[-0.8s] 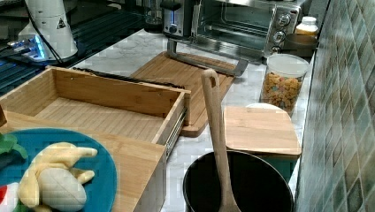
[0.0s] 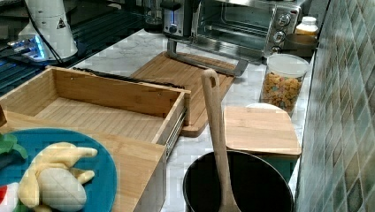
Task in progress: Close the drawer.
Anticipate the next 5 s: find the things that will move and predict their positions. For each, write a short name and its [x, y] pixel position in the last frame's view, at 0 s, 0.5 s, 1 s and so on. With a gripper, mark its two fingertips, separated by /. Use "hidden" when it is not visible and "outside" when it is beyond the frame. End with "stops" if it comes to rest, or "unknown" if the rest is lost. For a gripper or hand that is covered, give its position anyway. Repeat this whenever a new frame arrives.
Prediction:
wooden drawer with black handle: [98, 109] [98, 109] [98, 109] [98, 109] [98, 109] [98, 109] [98, 109] [93, 114] [88, 118] [77, 128] [62, 141]
robot gripper: outside outside [184, 37]/[187, 38] [176, 50]/[179, 51] [166, 61]/[170, 61] [155, 69]/[160, 70] [145, 77]/[149, 78] [137, 83]/[142, 84] [130, 90]/[135, 90] [121, 99]/[126, 100] [110, 110]/[115, 111]

